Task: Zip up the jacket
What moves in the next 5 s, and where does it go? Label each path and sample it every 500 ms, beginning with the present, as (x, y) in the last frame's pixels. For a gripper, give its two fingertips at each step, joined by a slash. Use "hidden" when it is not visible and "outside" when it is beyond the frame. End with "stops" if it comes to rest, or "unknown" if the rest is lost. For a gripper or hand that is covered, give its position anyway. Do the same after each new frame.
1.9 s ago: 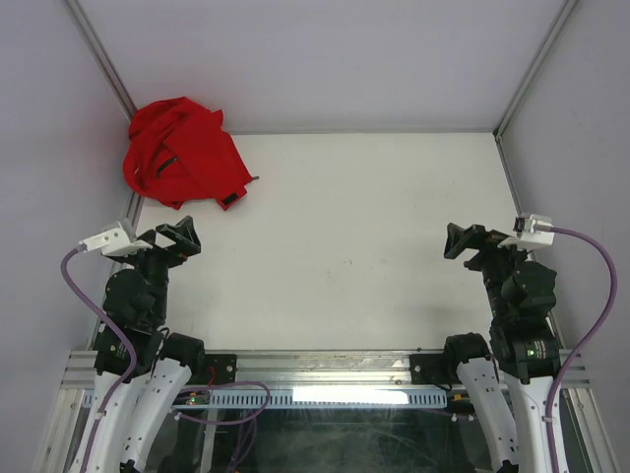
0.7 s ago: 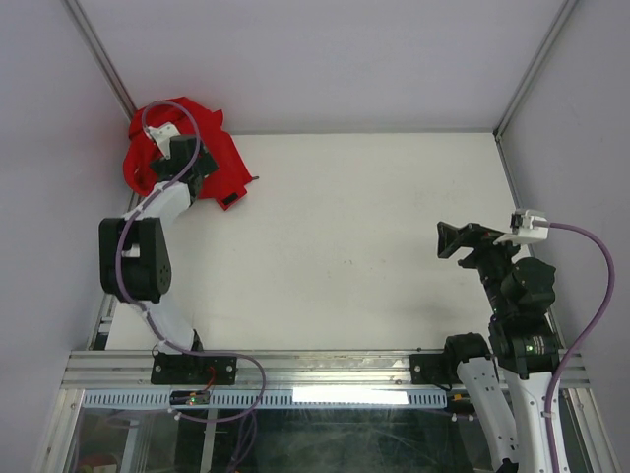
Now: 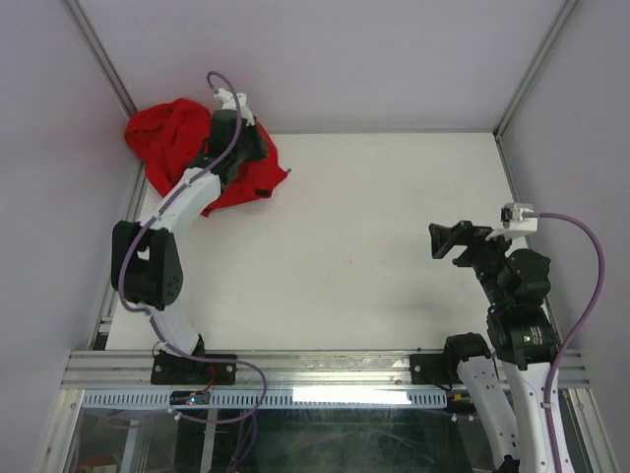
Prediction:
red jacket with black lining: (205, 157) (278, 206) (281, 218) (277, 212) (273, 207) (278, 173) (355, 209) (365, 211) (363, 210) (336, 210) (353, 215)
robot's left gripper: (265, 145)/(265, 145) (361, 179)/(368, 183) (243, 206)/(270, 198) (212, 247)/(230, 224) (220, 248)/(237, 227) (187, 174)/(214, 163) (226, 214)/(250, 201) (273, 236)/(293, 226) (291, 221)/(291, 221) (241, 161)/(241, 161) (346, 217)/(353, 219)
robot's right gripper: (432, 225)/(467, 226) (401, 227)/(430, 222) (335, 252)/(357, 233) (280, 272)/(293, 244) (283, 242)/(283, 242) (307, 115)/(307, 115) (405, 162)/(430, 170) (401, 212)/(430, 216) (386, 234)/(413, 237) (373, 235)/(399, 235) (389, 230)/(419, 232)

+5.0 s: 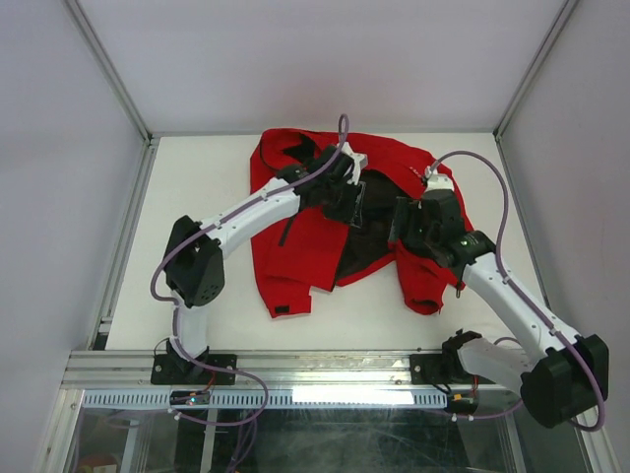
red jacket with black lining: (354, 215) (355, 215) (355, 215) (329, 211) (320, 211) (316, 212) (313, 213) (311, 213) (311, 211) (310, 211) (323, 209)
robot's left gripper: (350, 221)/(359, 223) (299, 223)/(317, 222) (297, 247)/(316, 244) (254, 249)/(271, 238) (257, 235)/(274, 225) (269, 240)/(287, 232) (287, 253)/(307, 251) (288, 250)/(309, 250) (286, 246)/(307, 246) (277, 248)/(300, 244) (280, 239)/(299, 233)
robot's right gripper: (391, 228)/(422, 231) (420, 224)/(452, 235) (439, 247)/(463, 267) (416, 244)/(419, 245) (405, 212)/(405, 212) (317, 272)/(337, 257) (396, 235)/(429, 240) (387, 227)/(387, 227) (287, 208)/(301, 205) (324, 259)/(344, 254) (399, 251)/(424, 257)

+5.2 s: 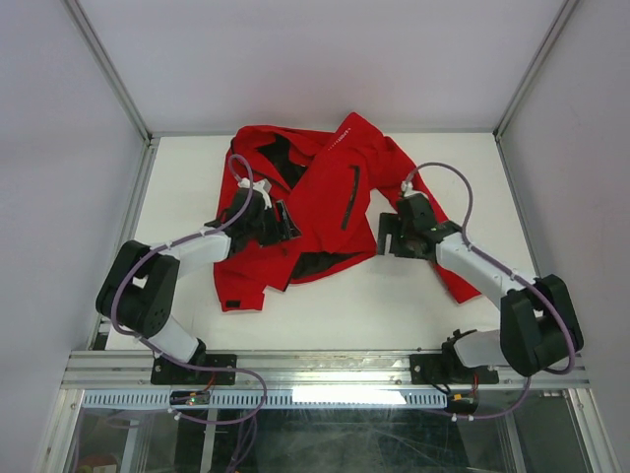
robot's left gripper: (285, 238)/(299, 234) (308, 245)/(308, 245) (309, 287)/(321, 288) (272, 261)/(288, 254) (262, 269)/(279, 261) (261, 266)/(278, 259) (261, 267)/(279, 260) (270, 271)/(287, 264) (291, 263)/(306, 256) (313, 271)/(322, 266) (320, 269)/(328, 266)
robot's right gripper: (379, 250)/(406, 252) (349, 255)/(375, 251) (332, 266)/(356, 260) (298, 260)/(321, 249) (303, 268)/(319, 258) (313, 265)/(321, 259) (323, 259)/(328, 257) (337, 259)/(337, 259) (321, 265)/(321, 265) (339, 279)/(339, 279) (336, 268)/(336, 268)

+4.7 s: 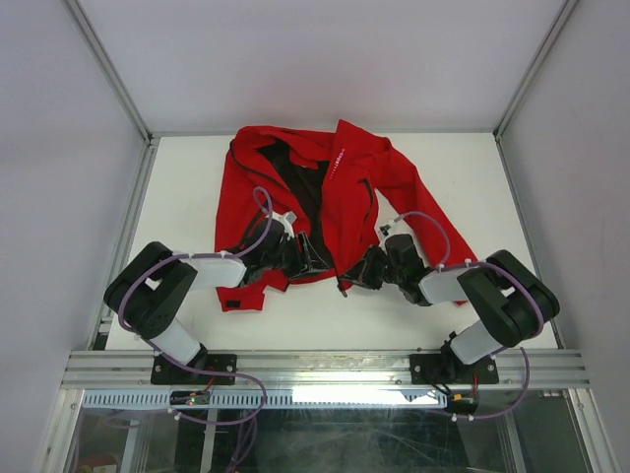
robot's left gripper: (318, 271)/(327, 267) (323, 268)/(330, 264) (325, 266)/(330, 262) (331, 263)/(333, 261) (330, 263)/(330, 263) (325, 250)/(325, 250) (322, 258)/(322, 258) (324, 260)/(324, 260) (324, 259)/(324, 259) (296, 252)/(306, 254) (262, 268)/(283, 268)
robot's right gripper: (341, 277)/(341, 277) (335, 263)/(335, 263) (335, 265)/(335, 265) (336, 265)/(336, 265) (340, 268)/(340, 268) (330, 267)/(338, 266) (327, 267)/(335, 259) (324, 270)/(326, 262) (323, 270)/(323, 270) (327, 265)/(327, 265) (330, 266)/(330, 266)

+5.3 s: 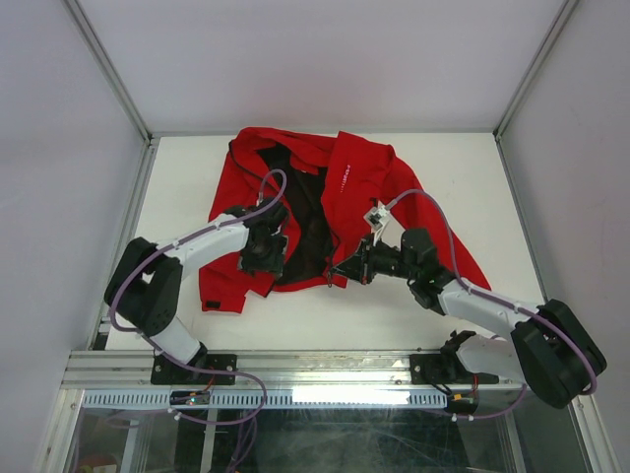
red jacket with black lining: (331, 215) (332, 216) (332, 216) (332, 216) (333, 215) (338, 214) (343, 216) (344, 220) (345, 227) stops
robot's left gripper: (255, 275)/(275, 278) (263, 286)/(270, 288) (268, 283)/(274, 283) (263, 280)/(271, 281) (270, 276)/(270, 276) (272, 239)/(273, 239) (297, 250)/(300, 249) (305, 264)/(305, 264) (294, 302)/(305, 301) (302, 295)/(318, 297) (307, 294)/(311, 295)

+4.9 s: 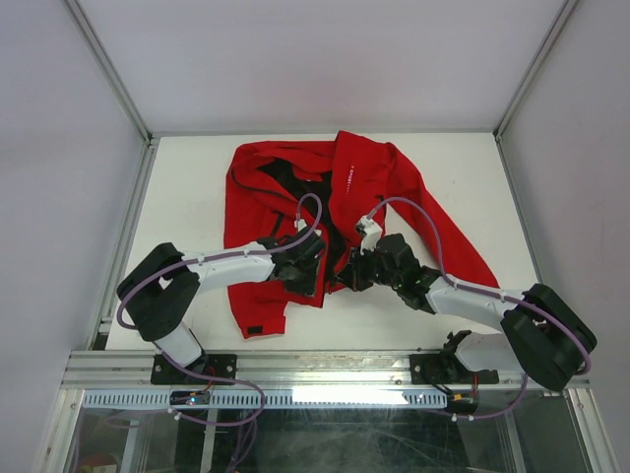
red jacket with black lining: (345, 227) (345, 226) (348, 226) (348, 226) (348, 226) (349, 225) (350, 226) (351, 230) (352, 235) (353, 240) (353, 241)
robot's left gripper: (306, 294)/(313, 295) (306, 294)/(315, 296) (300, 296)/(314, 298) (301, 296)/(318, 299) (313, 295)/(315, 295) (311, 287)/(311, 287) (315, 246)/(315, 246) (319, 242)/(319, 242) stops
robot's right gripper: (334, 277)/(334, 277) (336, 276)/(336, 276) (346, 272)/(346, 272) (348, 274)/(348, 274) (349, 273)/(349, 273) (352, 271)/(352, 271) (342, 267)/(342, 267) (333, 255)/(333, 255) stops

